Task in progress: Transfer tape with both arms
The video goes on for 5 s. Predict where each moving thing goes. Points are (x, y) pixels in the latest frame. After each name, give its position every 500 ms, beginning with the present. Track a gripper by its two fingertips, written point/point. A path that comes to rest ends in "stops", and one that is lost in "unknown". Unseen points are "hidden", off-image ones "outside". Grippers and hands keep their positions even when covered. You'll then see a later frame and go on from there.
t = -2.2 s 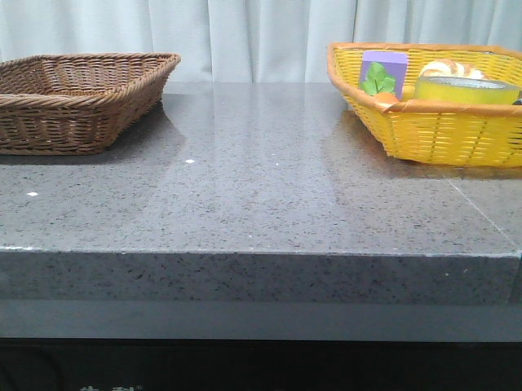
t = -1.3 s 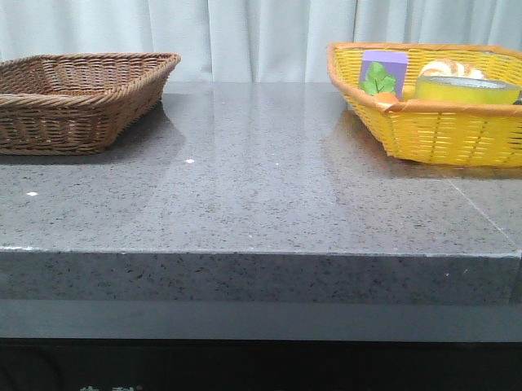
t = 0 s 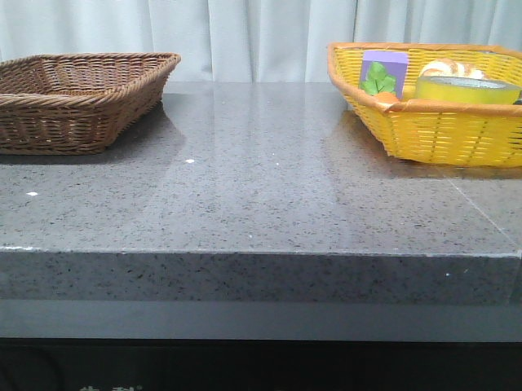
yellow tape roll: (467, 97) (467, 97) (467, 97) (467, 97) (467, 97) (466, 91) (462, 40) (369, 1) (233, 64) (221, 113) (230, 142)
robot's right gripper: outside outside outside outside (492, 78)/outside (488, 103)/(506, 106) (502, 54)/(520, 57) outside (238, 47)/(254, 44) (249, 120)/(267, 113) outside

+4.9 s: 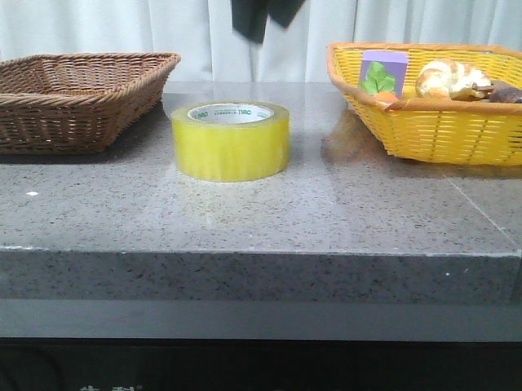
yellow tape roll: (230, 142) (230, 142) (230, 142) (230, 142) (230, 142) (230, 142) (230, 142) (230, 126) (229, 104) hidden (43, 14)
robot's left gripper: outside outside outside outside outside (214, 41)/(256, 59) (242, 129)/(278, 151) (245, 148)/(261, 158) (256, 85)/(269, 91) outside outside/(77, 2)
robot's right gripper: (252, 27)/(284, 21) outside outside stops

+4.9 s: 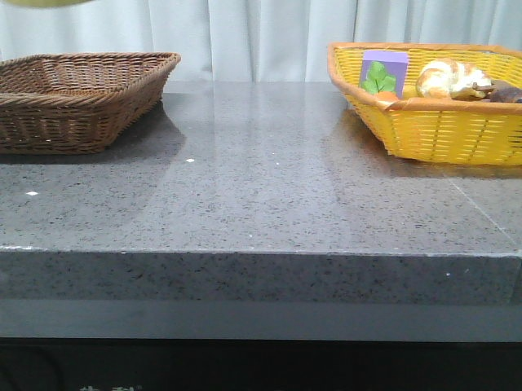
yellow tape roll: (47, 0) (34, 66) (45, 91) stops
robot's left gripper: outside (62, 83)/(76, 87) (66, 81)/(98, 90) outside outside outside stops

